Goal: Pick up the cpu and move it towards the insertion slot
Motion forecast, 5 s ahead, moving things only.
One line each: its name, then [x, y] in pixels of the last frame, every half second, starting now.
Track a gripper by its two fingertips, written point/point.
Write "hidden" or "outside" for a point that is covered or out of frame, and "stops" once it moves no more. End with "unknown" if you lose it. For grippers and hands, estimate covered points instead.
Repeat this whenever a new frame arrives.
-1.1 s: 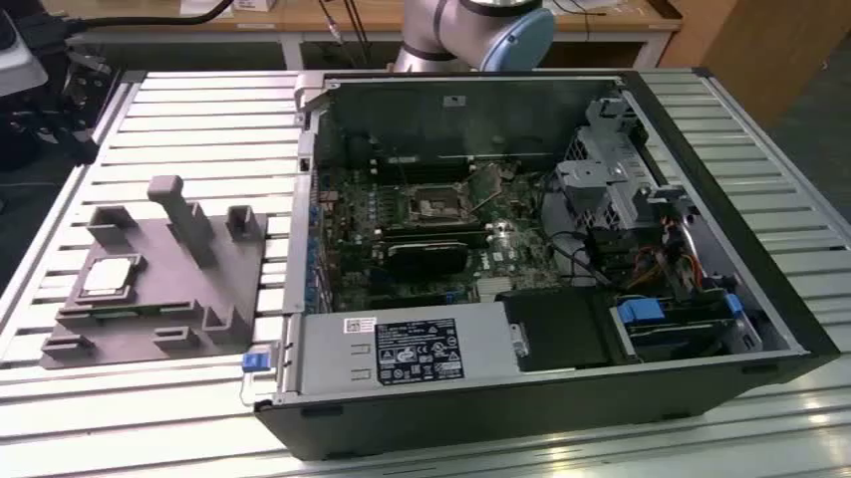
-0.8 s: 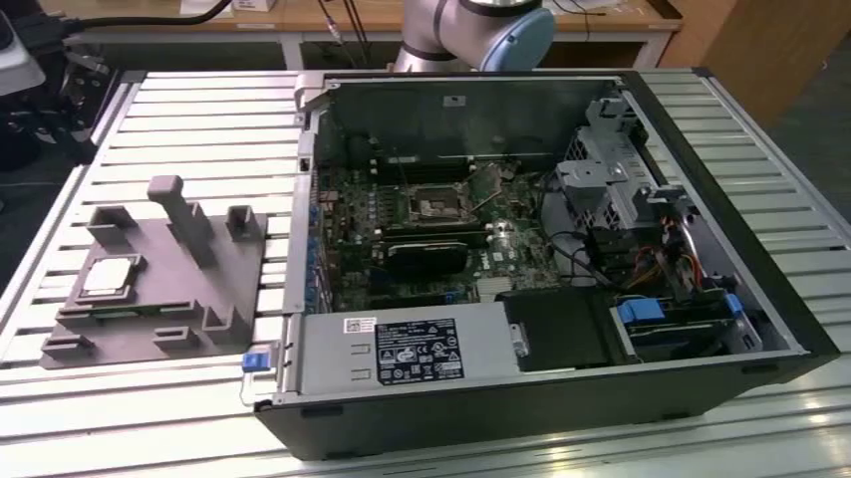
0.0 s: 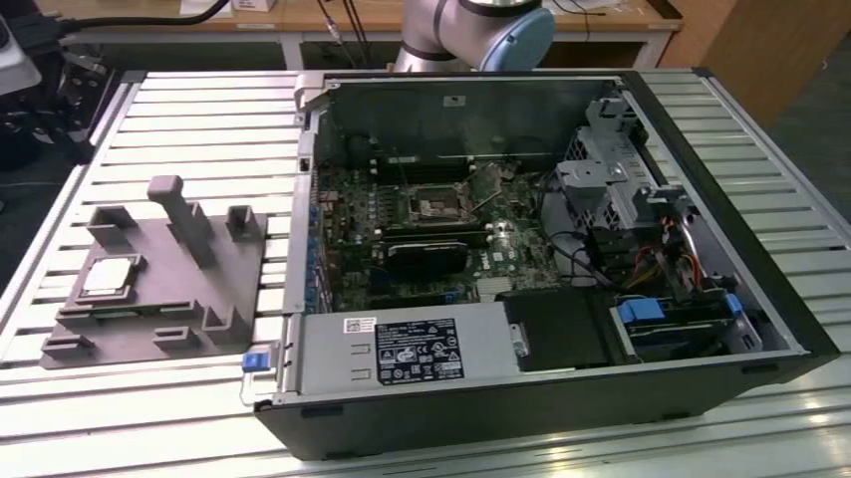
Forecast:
gripper: [86, 158]/[85, 158] [84, 158]/[84, 158] [81, 159]/[81, 159] [78, 160]/[77, 160] [76, 164]/[75, 164] [75, 169]/[74, 169] [78, 175]/[66, 176] [85, 180]/[53, 181] [94, 184]/[44, 187] [98, 190]/[38, 193] [100, 196]/[41, 199]

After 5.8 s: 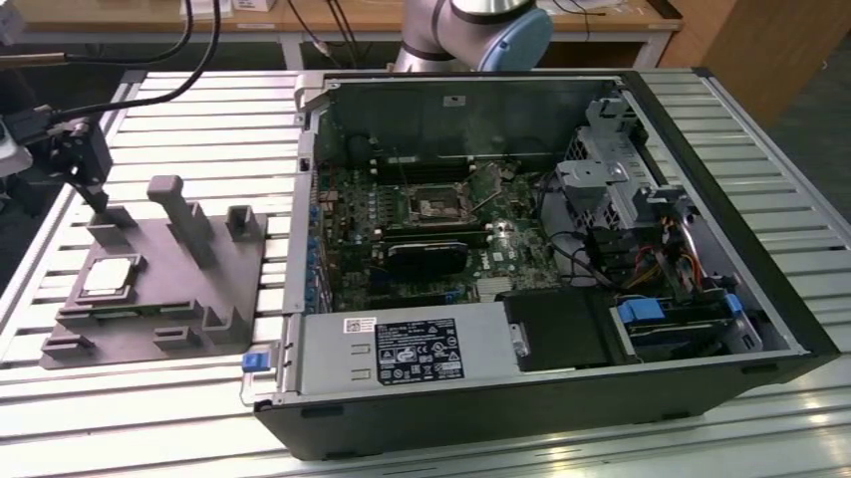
gripper: [101, 206]/[43, 210] [100, 213]/[43, 216] [121, 226]/[42, 231] [123, 230]/[42, 235] [124, 233]/[43, 238] [125, 235]/[45, 240] [125, 238]/[46, 243] [127, 242]/[48, 247] [127, 247]/[48, 252] [130, 252]/[52, 257] [132, 256]/[56, 261]

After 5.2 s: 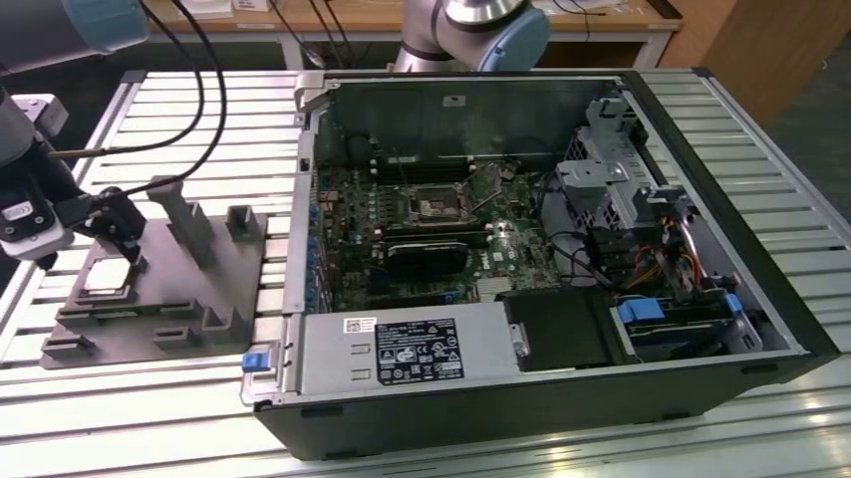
gripper: [133, 258]/[57, 263] [136, 261]/[61, 266] [137, 262]/[63, 268] [138, 266]/[68, 271] [134, 273]/[83, 277] [132, 276]/[86, 279] stops

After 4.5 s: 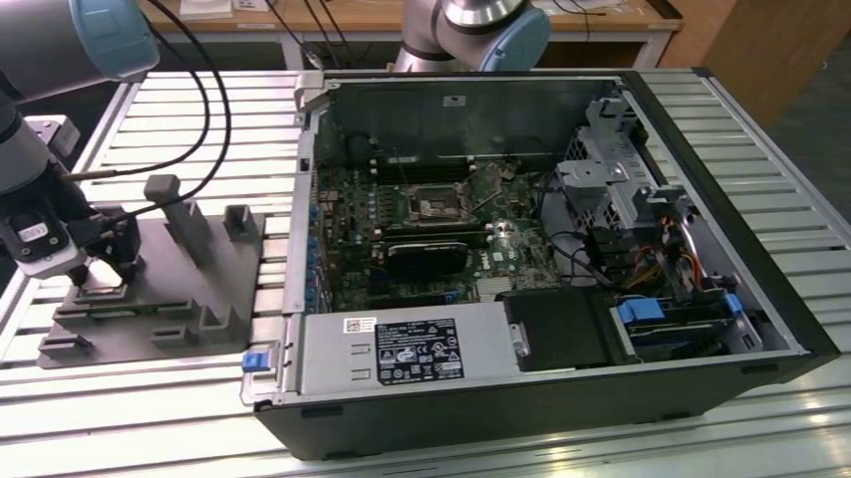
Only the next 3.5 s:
silver square CPU: [104, 274] [101, 271] [98, 268] [95, 264] [93, 261] [91, 260] stops
gripper: [129, 276]/[89, 279] [126, 273]/[86, 276] [124, 271]/[84, 274] [122, 268]/[81, 271] [120, 266]/[79, 269] [119, 265]/[77, 268] stops

